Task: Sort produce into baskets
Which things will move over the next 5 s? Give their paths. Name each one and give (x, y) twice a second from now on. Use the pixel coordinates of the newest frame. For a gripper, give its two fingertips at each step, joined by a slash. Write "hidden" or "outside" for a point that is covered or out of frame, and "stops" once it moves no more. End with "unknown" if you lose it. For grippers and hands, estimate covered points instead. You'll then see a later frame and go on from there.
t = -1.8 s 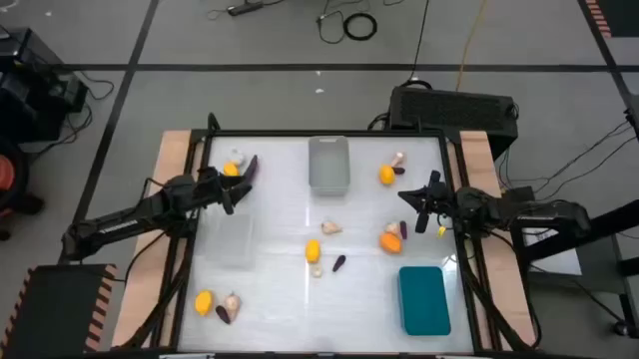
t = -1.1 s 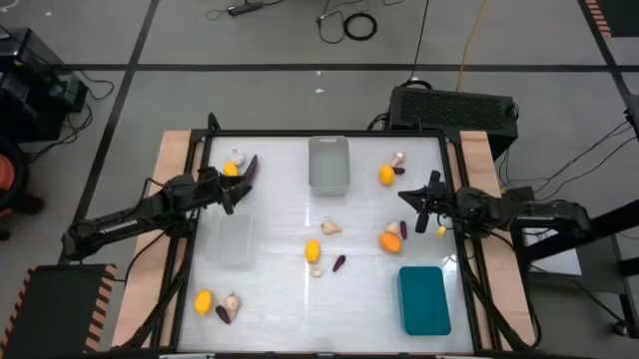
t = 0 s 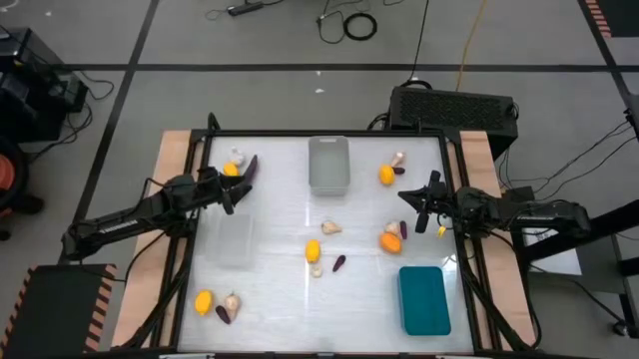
yellow lemon: (386, 175) (386, 175) (386, 175) (386, 175) (386, 175) (386, 175) (386, 175) (386, 175) (386, 175) (386, 173) (364, 157)
robot's left gripper: (246, 178)/(252, 187) (246, 178)/(252, 187) (246, 178)/(252, 187) (246, 176)/(251, 180) (241, 160)/(245, 169) (242, 153)/(247, 169) (260, 154)/(266, 172) (262, 155)/(268, 173) (262, 156)/(268, 174) (254, 148)/(263, 165) (233, 131)/(247, 142)
robot's right gripper: (398, 194)/(398, 194) (398, 194)/(398, 194) (398, 194)/(398, 194) (399, 191)/(399, 190) (397, 179)/(402, 170) (384, 172)/(396, 164) (374, 164)/(386, 157) (375, 168)/(391, 160) (377, 177)/(395, 169) (381, 177)/(393, 172) (364, 162)/(373, 159)

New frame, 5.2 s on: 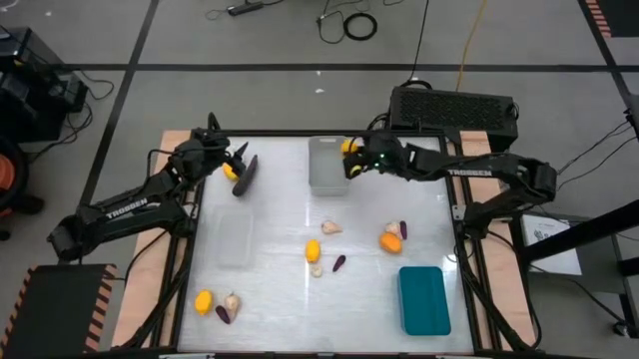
yellow lemon: (349, 148) (333, 156) (330, 166) (323, 176) (326, 159) stops
robot's right gripper: (343, 153)/(352, 149) (329, 159)/(336, 154) (328, 171)/(335, 164) (323, 167)/(334, 154) (345, 203)/(357, 192) (363, 230)/(376, 218) (375, 236)/(390, 226) (357, 234)/(373, 220) (381, 238)/(400, 224) (381, 250)/(400, 236) (384, 251)/(399, 240)

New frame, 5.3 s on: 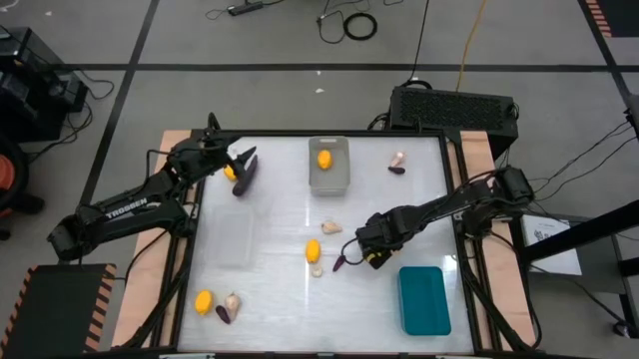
orange mango: hidden (333, 187) (325, 169) (319, 175) (325, 177) stops
robot's left gripper: (245, 134)/(256, 147) (245, 137)/(256, 150) (245, 139)/(256, 152) (248, 143)/(258, 156) (250, 145)/(259, 159) (251, 144)/(260, 158) (253, 139)/(262, 154) (254, 134)/(262, 150) (254, 133)/(263, 150) (258, 137)/(264, 154) (268, 144)/(274, 161)
robot's right gripper: (384, 250)/(391, 243) (344, 207)/(351, 196) (324, 174)/(332, 164) (324, 169)/(335, 155) (304, 218)/(314, 206) (306, 226)/(318, 218) (302, 231)/(312, 224) (303, 245)/(315, 238) (308, 251)/(321, 246) (312, 256)/(323, 252) (313, 215)/(322, 209)

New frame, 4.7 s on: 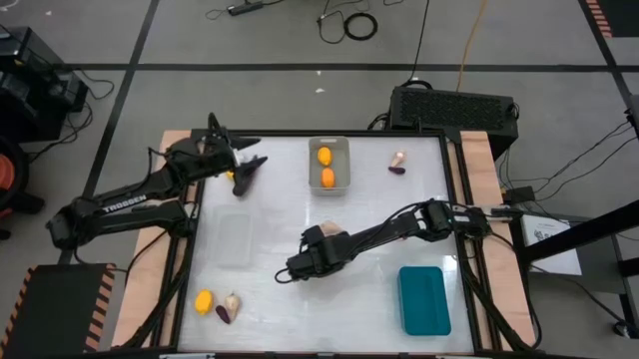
robot's left gripper: (261, 140)/(267, 157) (269, 143)/(276, 160) (256, 133)/(269, 146) (250, 125)/(264, 135) (226, 136)/(242, 140) (225, 165)/(241, 169) (225, 171)/(239, 176) (225, 175)/(239, 181) (219, 179)/(234, 186) (222, 179)/(233, 184) (225, 178)/(233, 183)
robot's right gripper: (312, 252)/(321, 248) (318, 184)/(327, 178) (328, 154)/(335, 146) (336, 151)/(345, 135) (355, 153)/(367, 139) (361, 175)/(371, 162) stops

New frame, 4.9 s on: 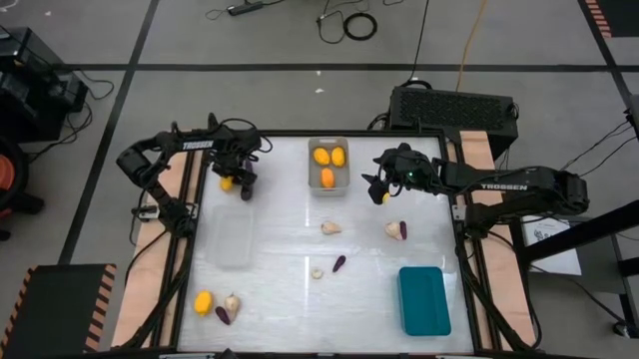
yellow lemon: (227, 181) (235, 167) (287, 144) (324, 157) (320, 163) (318, 168) stops
robot's left gripper: (225, 179)/(233, 184) (230, 169)/(238, 174) (291, 144)/(297, 150) (329, 150)/(333, 160) (323, 144)/(330, 157) (272, 171)/(280, 186) (227, 225)/(242, 236) (206, 270)/(224, 281) (202, 300)/(219, 312) (194, 299)/(210, 311) (194, 299)/(209, 312)
robot's right gripper: (362, 175)/(372, 161) (362, 175)/(372, 161) (361, 174)/(371, 160) (361, 174)/(372, 160) (361, 174)/(372, 160) (362, 175)/(372, 161) (361, 174)/(369, 157) (360, 173)/(368, 156) (355, 165)/(364, 148) stops

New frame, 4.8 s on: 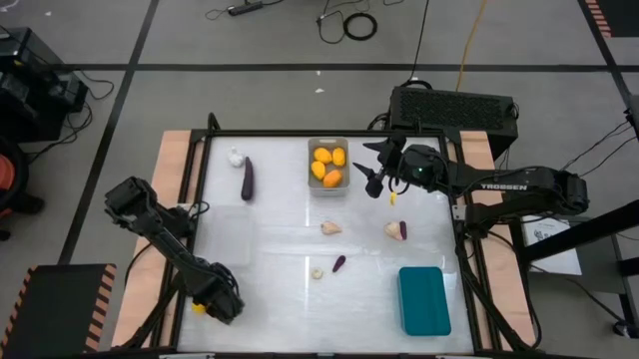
yellow lemon: (200, 303) (220, 283) (240, 262) (283, 192) (311, 164) (321, 157) (324, 159) (327, 162) (331, 166) stops
robot's left gripper: (191, 296)/(206, 309) (196, 299)/(208, 310) (224, 280)/(232, 290) (279, 174)/(287, 186) (314, 159)/(317, 171) (318, 147)/(322, 158) (330, 160)/(331, 174) (328, 151)/(331, 168) (308, 140)/(313, 158) (256, 145)/(266, 160) (229, 140)/(242, 148)
robot's right gripper: (353, 162)/(363, 145) (353, 167)/(362, 150) (353, 167)/(362, 150) (353, 167)/(362, 150) (361, 176)/(369, 159) (364, 172)/(374, 157) (359, 165)/(370, 154) stops

